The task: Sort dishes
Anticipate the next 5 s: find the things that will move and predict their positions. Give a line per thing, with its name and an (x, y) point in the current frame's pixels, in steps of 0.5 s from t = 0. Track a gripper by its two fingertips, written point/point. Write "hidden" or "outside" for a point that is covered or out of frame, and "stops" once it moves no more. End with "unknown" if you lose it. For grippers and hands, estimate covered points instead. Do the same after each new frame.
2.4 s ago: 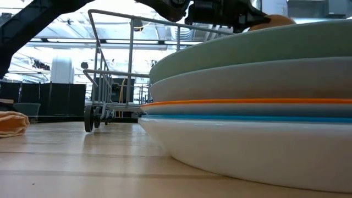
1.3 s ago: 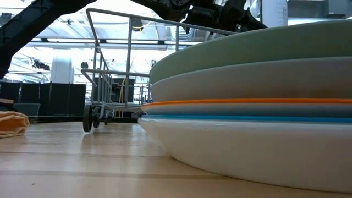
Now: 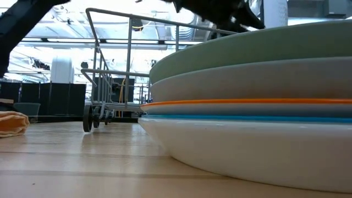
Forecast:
green plate: (275, 57) (275, 57) (275, 57) (275, 57) (275, 57) (275, 57) (275, 57) (275, 57) (273, 60) (270, 65) (264, 42)
gray plate: (272, 84) (272, 84) (272, 84) (272, 84) (272, 84) (272, 84) (272, 84) (272, 84) (269, 85) (266, 86) (262, 71)
right gripper: outside outside outside outside outside outside (126, 11)/(133, 5) (211, 28)/(222, 17) (196, 52)/(211, 41) (178, 70)/(197, 58) (165, 43)/(184, 31)

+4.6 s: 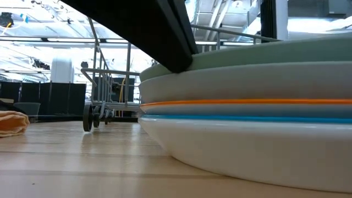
green plate: (270, 65) (263, 36) (268, 32) (271, 31) (274, 32) (284, 40) (287, 42) (286, 35) (276, 26) (276, 14) hidden
gray plate: (266, 86) (261, 67) (268, 78) (272, 83) (274, 85) (284, 88) (288, 84) (283, 87) (278, 90) stops
right gripper: (178, 71)/(196, 59) (162, 36)/(181, 24) outside outside outside outside outside outside outside outside outside

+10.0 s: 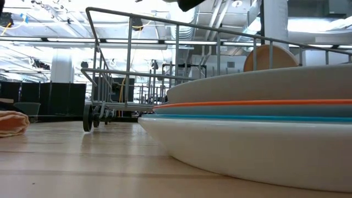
green plate: hidden hidden hidden hidden (223, 1) (222, 1) (221, 1) (217, 1) (204, 2) hidden (228, 2)

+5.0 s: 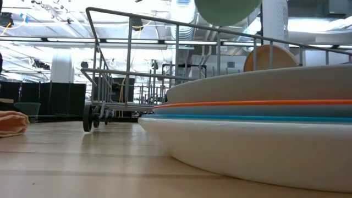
green plate: (228, 2) (232, 15) (234, 25) (234, 27) (234, 32) (233, 40) (233, 47) (240, 50) (246, 52) stops
left gripper: outside outside outside outside outside outside (225, 20)/(228, 15) (222, 24)/(227, 19) (221, 28)/(227, 23) (224, 30)/(230, 25) (230, 33)/(234, 28)

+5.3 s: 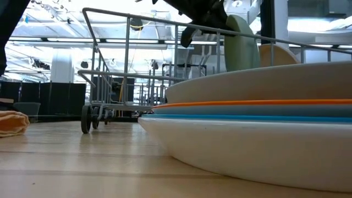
tan plate: (273, 72) (269, 72) (264, 72) stops
green plate: (243, 53) (237, 54) (232, 54) (230, 60) (227, 65) (222, 68) (217, 69) stops
gray wire dish rack: (217, 75) (213, 76) (209, 76) stops
left gripper: (234, 35)/(237, 29) (230, 33)/(233, 28) (227, 31)/(230, 26) (224, 37)/(228, 31) (219, 43)/(226, 36) (214, 45)/(223, 37) (208, 45)/(219, 36) (194, 21)/(202, 14) outside outside outside

